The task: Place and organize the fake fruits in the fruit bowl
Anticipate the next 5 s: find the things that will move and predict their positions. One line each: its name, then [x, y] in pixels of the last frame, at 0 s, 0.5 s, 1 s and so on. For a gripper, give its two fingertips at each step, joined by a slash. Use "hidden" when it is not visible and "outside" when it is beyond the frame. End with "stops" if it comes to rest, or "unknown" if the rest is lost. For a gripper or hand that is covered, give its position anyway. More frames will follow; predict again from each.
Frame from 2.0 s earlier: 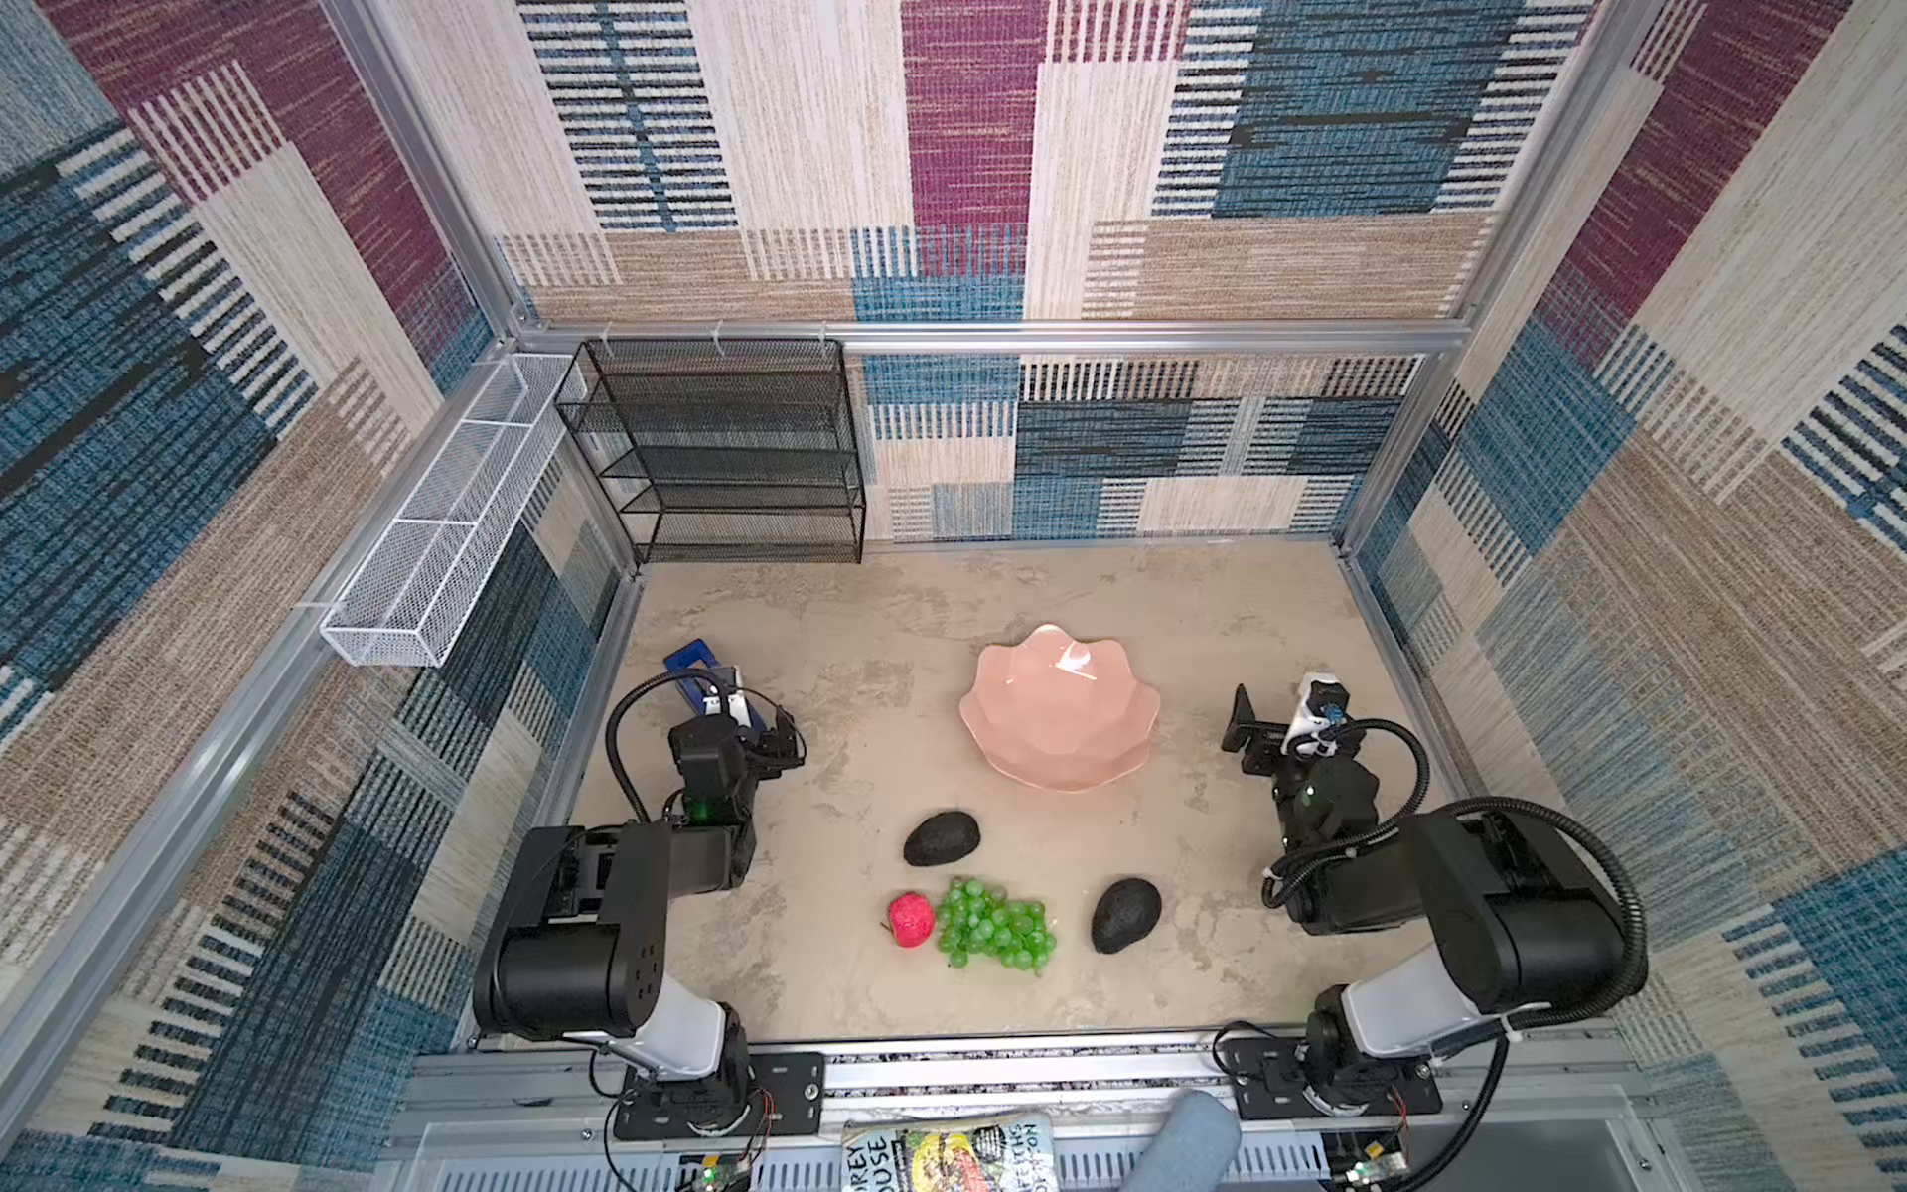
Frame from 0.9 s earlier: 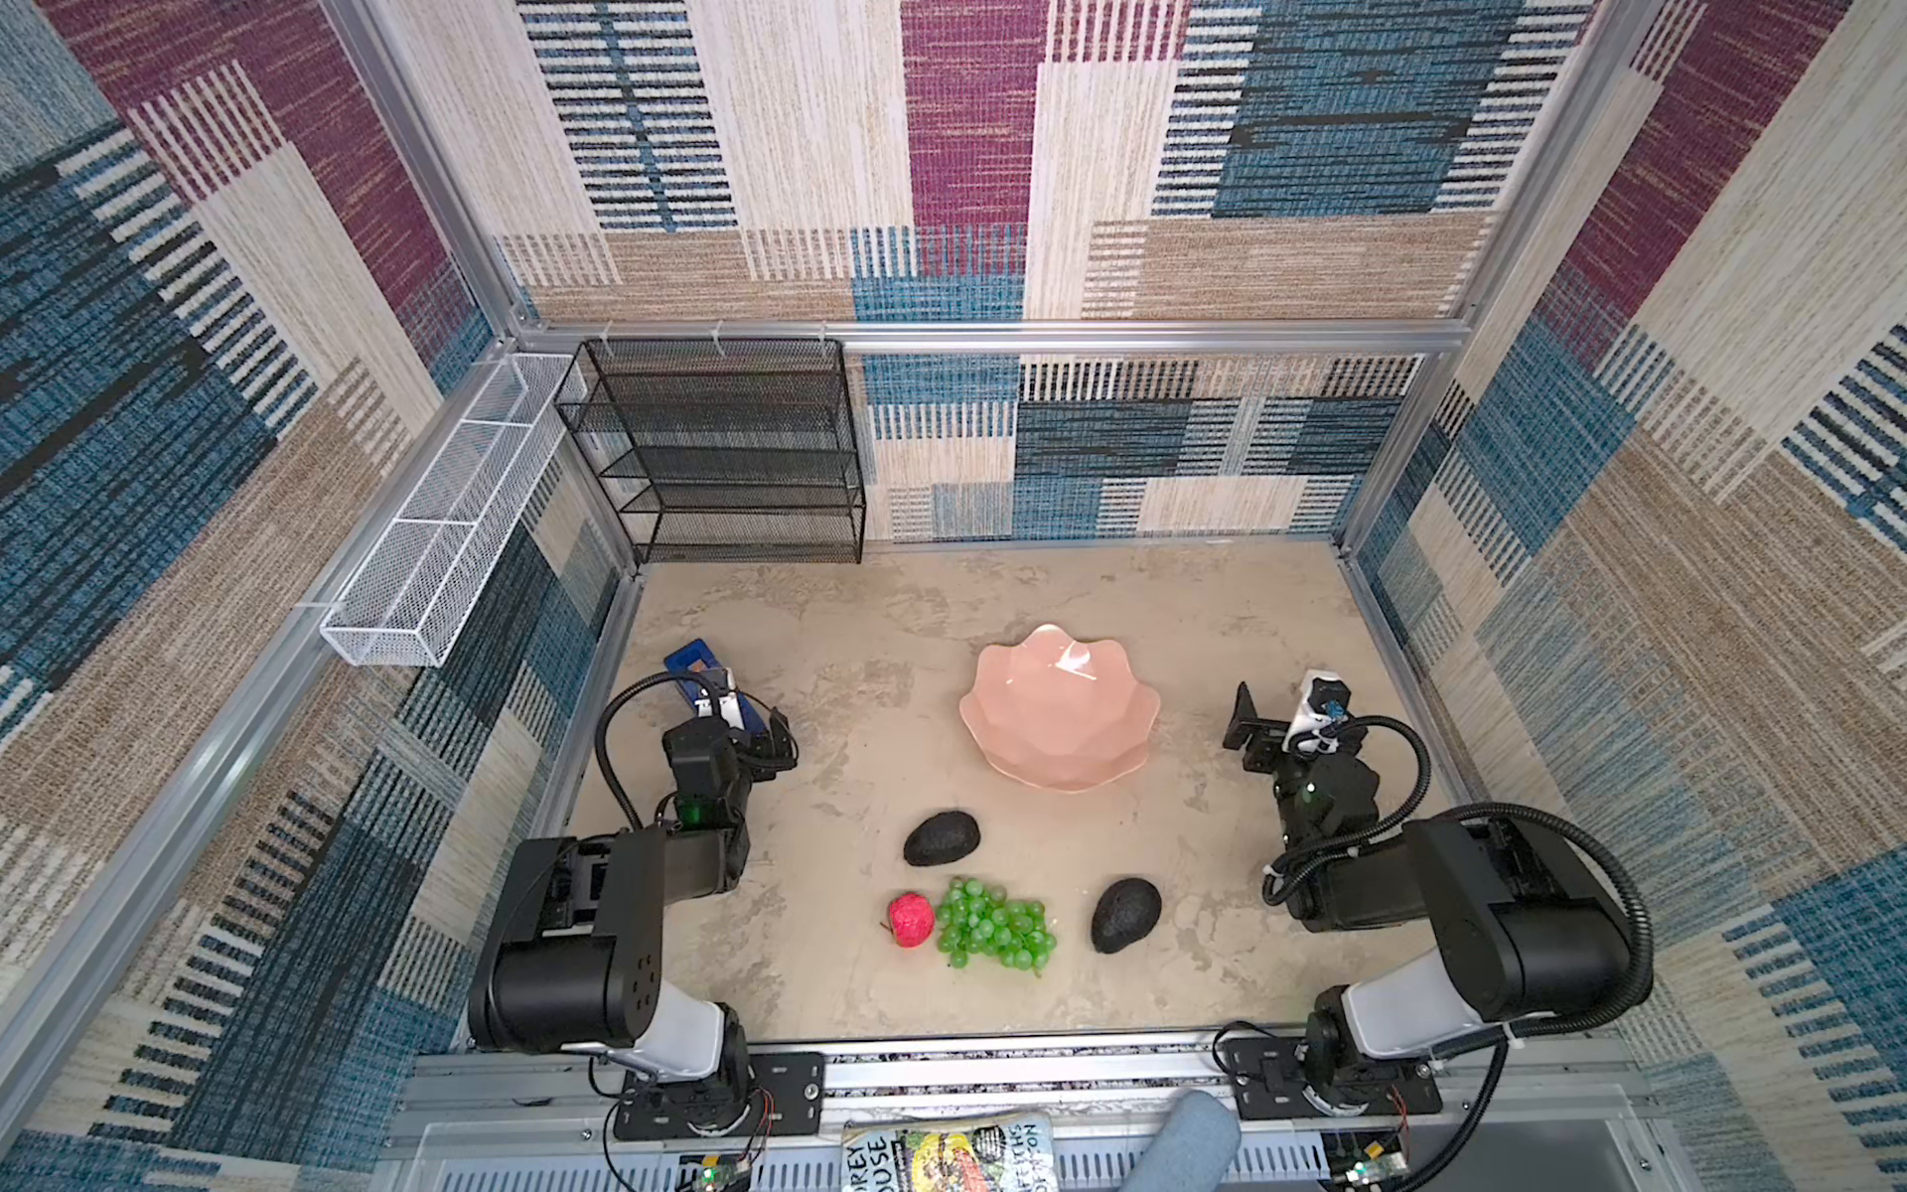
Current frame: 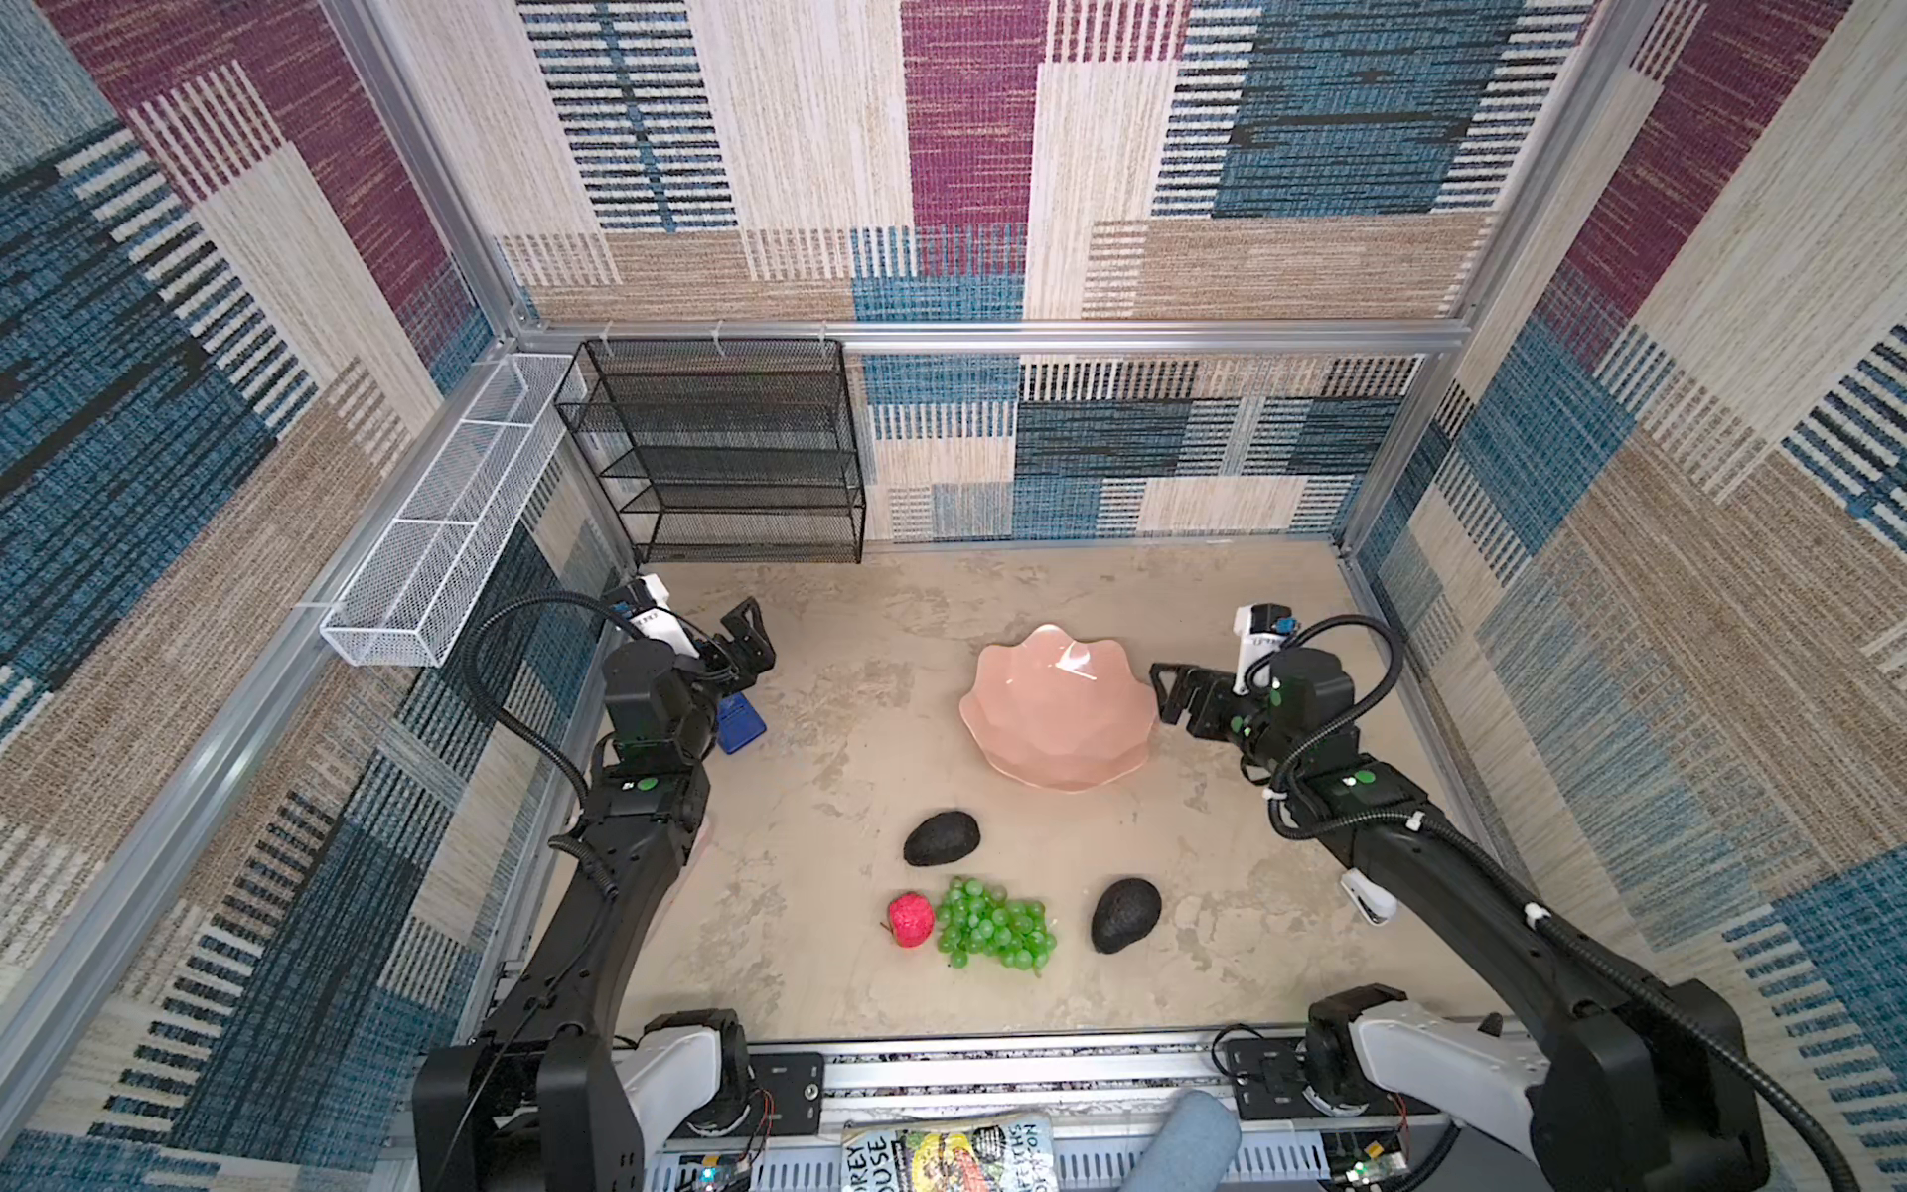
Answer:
dark avocado: [1126, 915] [1126, 915] [1120, 912] [1118, 869] [1099, 755] [1059, 685] [1046, 703] stops
dark avocado: [942, 837] [942, 837] [942, 837] [942, 837] [942, 837] [942, 837] [942, 837] [942, 837] [942, 837] [942, 837] [957, 798]
robot's left gripper: [689, 631]/[753, 602] [713, 646]/[773, 618] [709, 649]/[770, 619] [707, 652]/[768, 622] [711, 662]/[768, 627] [729, 682]/[782, 647] [804, 725]/[857, 701] [878, 775]/[940, 780] [910, 800]/[973, 831] [919, 823]/[968, 849] [933, 801]/[967, 819]
robot's right gripper: [1156, 668]/[1218, 680] [1127, 825]/[1192, 847] [1091, 909]/[1159, 928] [1104, 898]/[1142, 909] [1083, 742]/[1124, 747] [1042, 686]/[1078, 684] [1028, 705]/[1063, 702] [1060, 636]/[1124, 633] [1090, 641]/[1155, 638] [1101, 645]/[1166, 642] [1106, 642]/[1172, 641]

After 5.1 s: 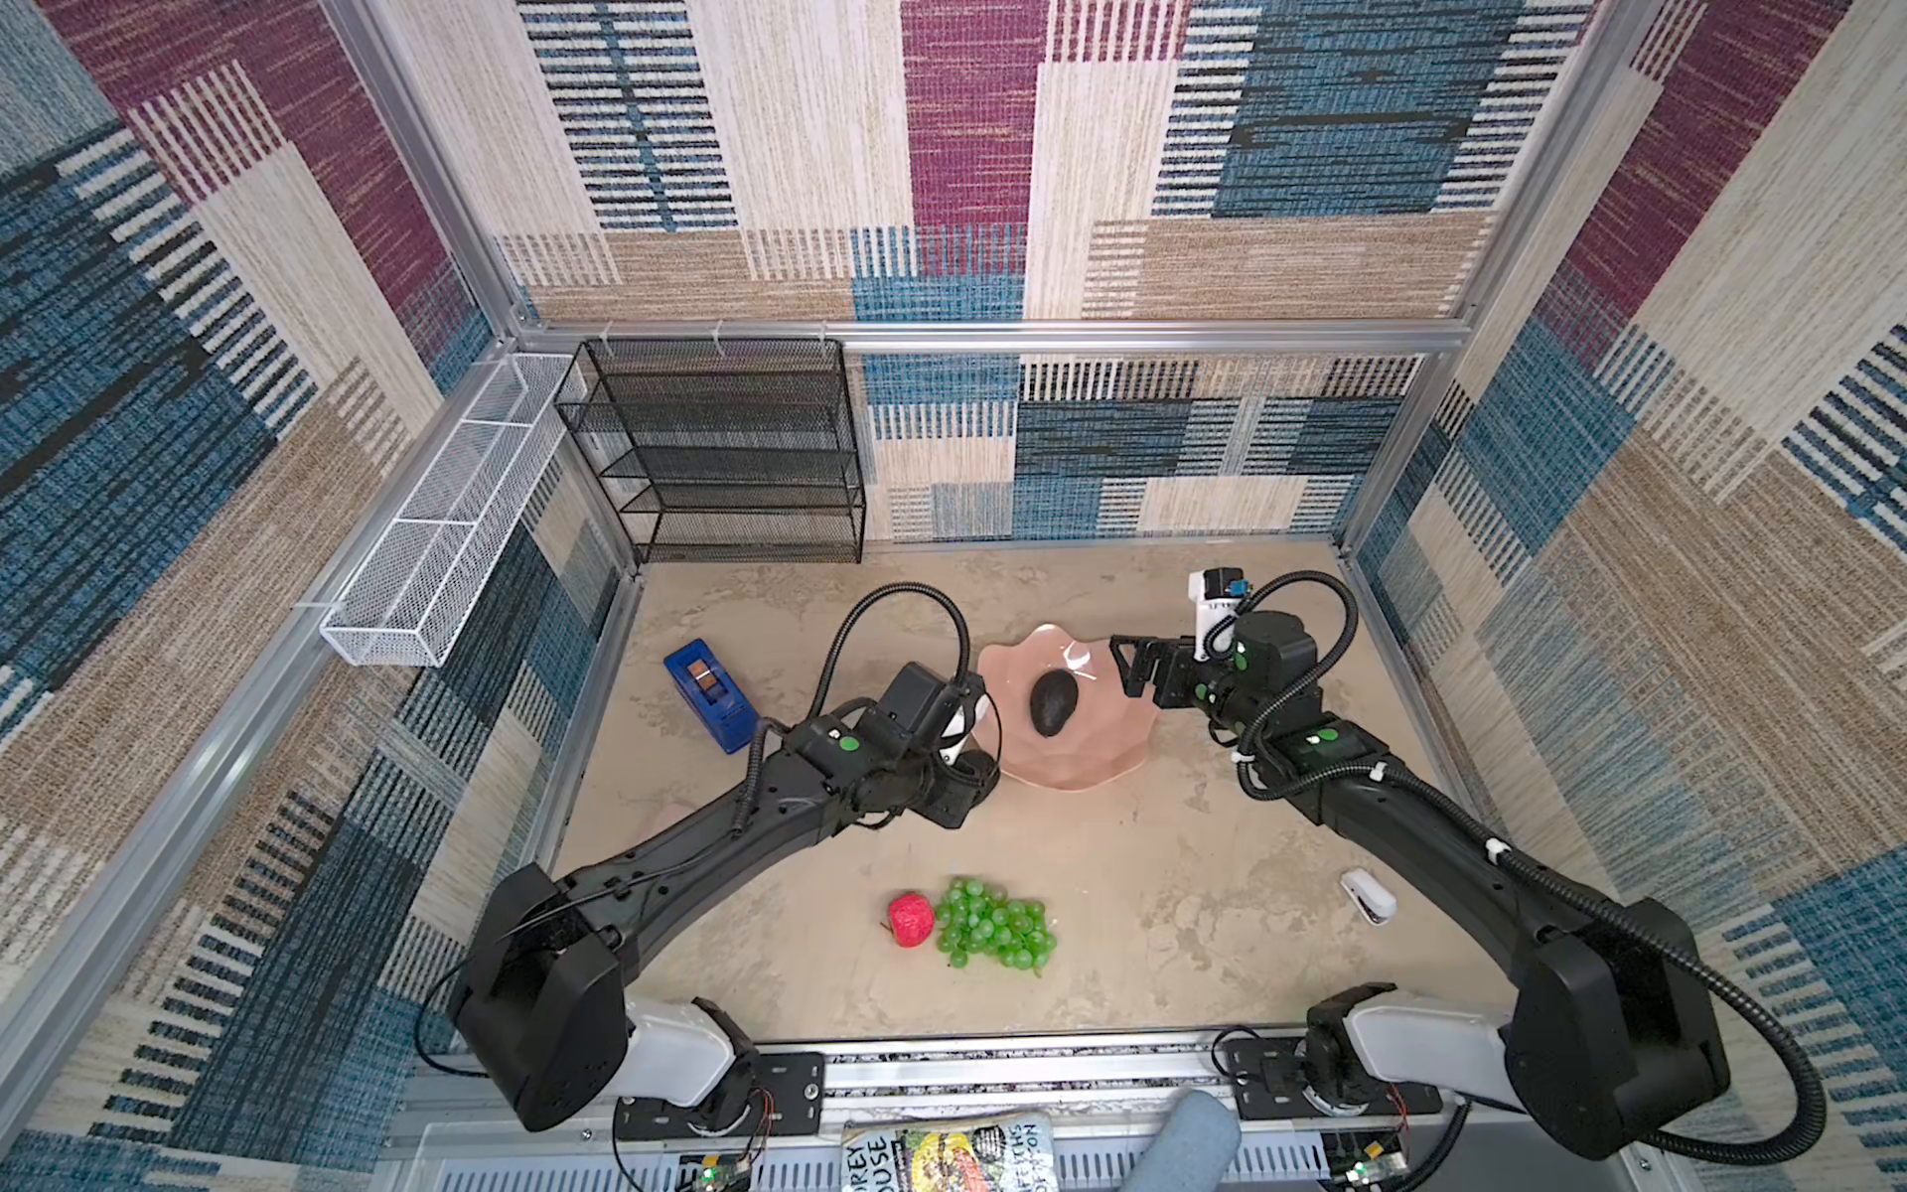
dark avocado: [962, 784] [1059, 710] [1079, 726] [1078, 729] [1070, 727] [1070, 727] [1070, 727] [1070, 727] [1070, 727] hidden hidden
small red fruit: [909, 918] [909, 918] [909, 918] [909, 918] [909, 918] [909, 918] [909, 918] [910, 888] [968, 793] [1043, 726] [1022, 744]
robot's left gripper: [945, 776]/[980, 794] [1044, 699]/[1077, 717] [1075, 716]/[1108, 731] [1063, 712]/[1109, 730] [919, 647]/[982, 655] [748, 728]/[810, 699] stops
robot's right gripper: [1114, 641]/[1179, 641] [1150, 655]/[1214, 660] [1161, 666]/[1225, 672] [1168, 661]/[1235, 663] [1011, 774]/[1062, 736] [901, 912]/[939, 848] [891, 940]/[924, 878] [888, 928]/[910, 889] [951, 773]/[981, 749] [1020, 731]/[1052, 717] [1012, 743]/[1060, 722]

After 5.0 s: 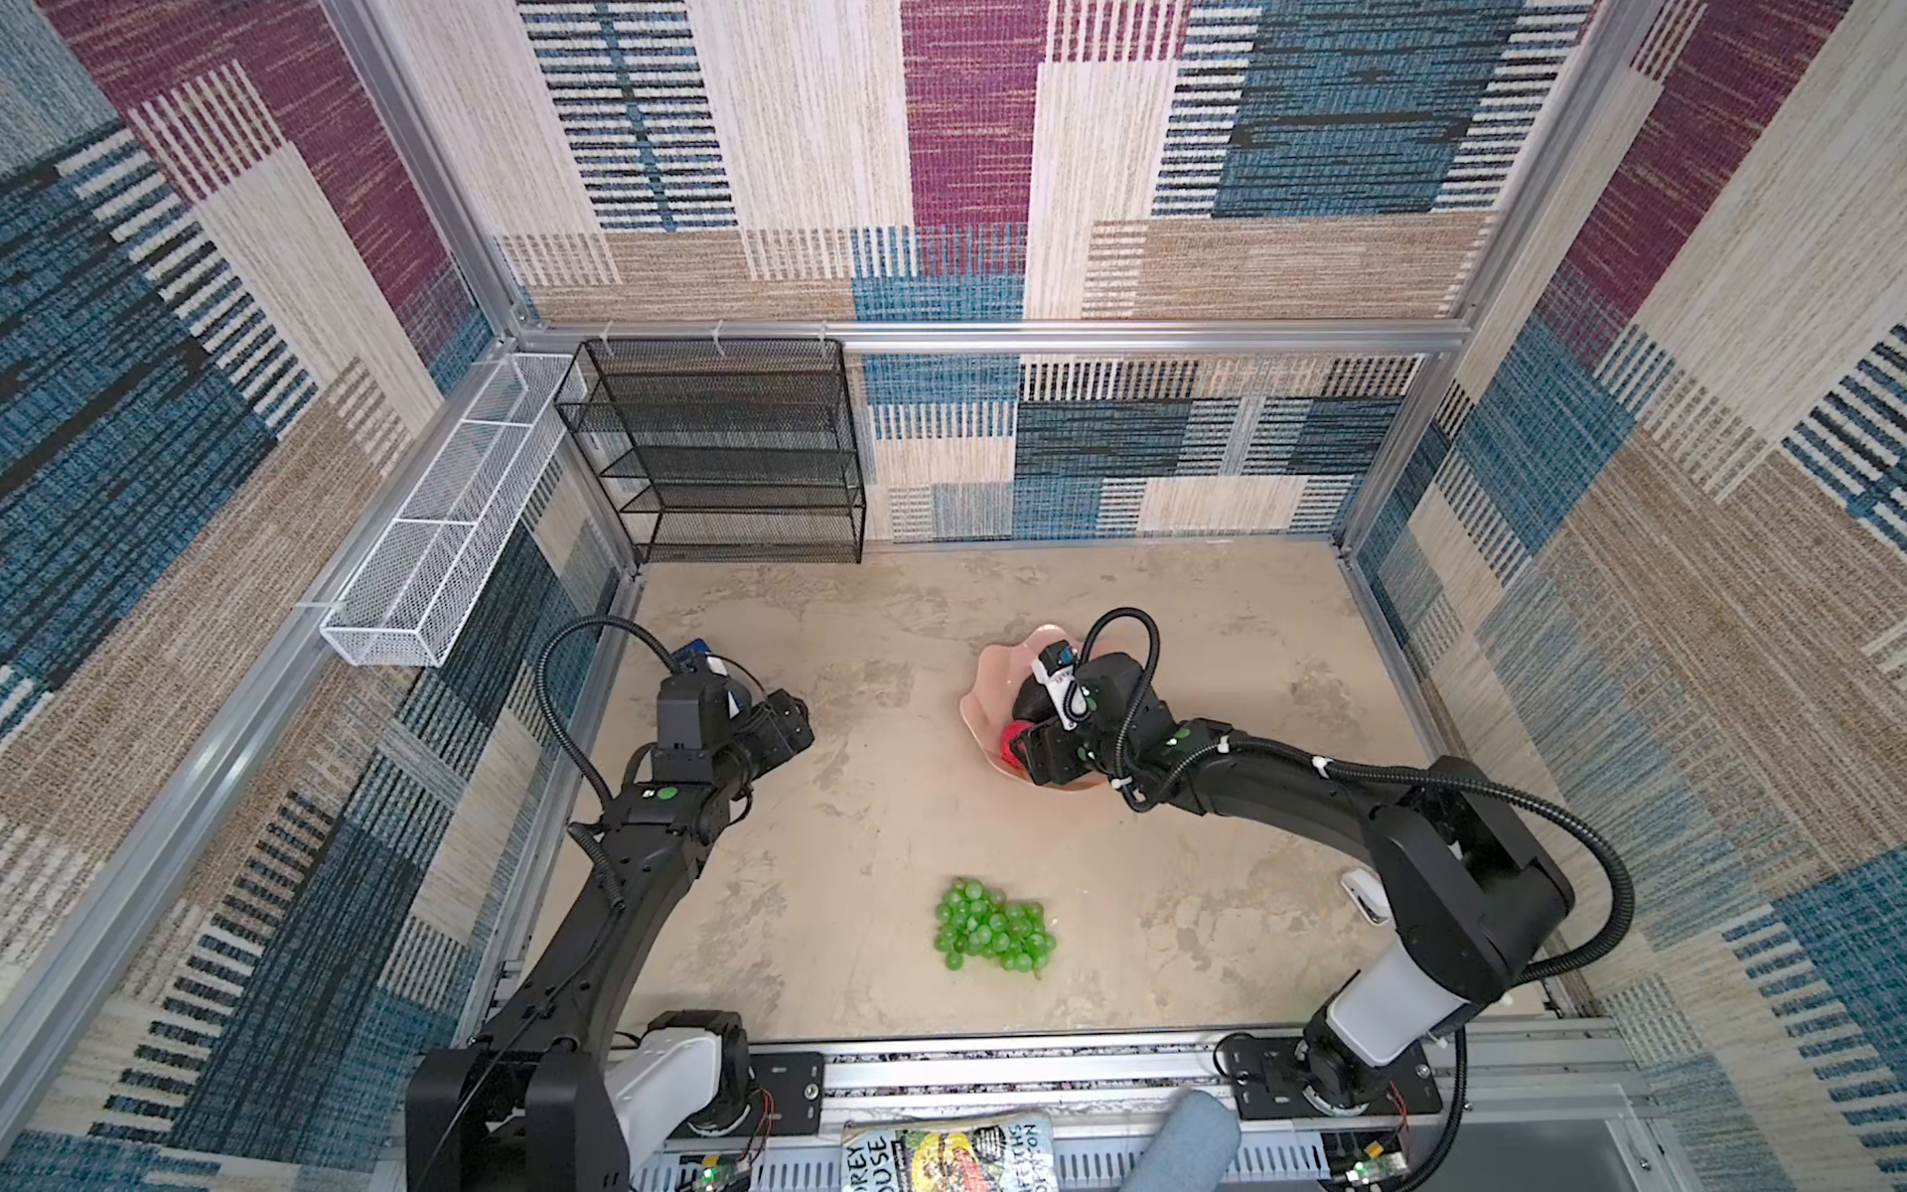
green grape bunch: [992, 927] [992, 927] [991, 927] [986, 924] [992, 879] [1056, 720] [1085, 711] stops
robot's left gripper: [746, 739]/[802, 706] [748, 734]/[804, 702] [752, 732]/[807, 700] [750, 732]/[805, 700] [749, 732]/[804, 701] [749, 732]/[804, 700] [740, 723]/[797, 693] [721, 723]/[785, 696] [708, 749]/[785, 739] [710, 714]/[785, 706] [709, 721]/[783, 713]
robot's right gripper: [1012, 746]/[1060, 724] [1000, 851]/[1041, 794] [981, 951]/[1007, 877] [972, 955]/[993, 903] [968, 912]/[981, 885] [1044, 714]/[1066, 699] [1070, 699]/[1095, 690] [1064, 685]/[1120, 668] [1191, 665]/[1268, 671] [1239, 703]/[1320, 713] [1234, 695]/[1314, 700]

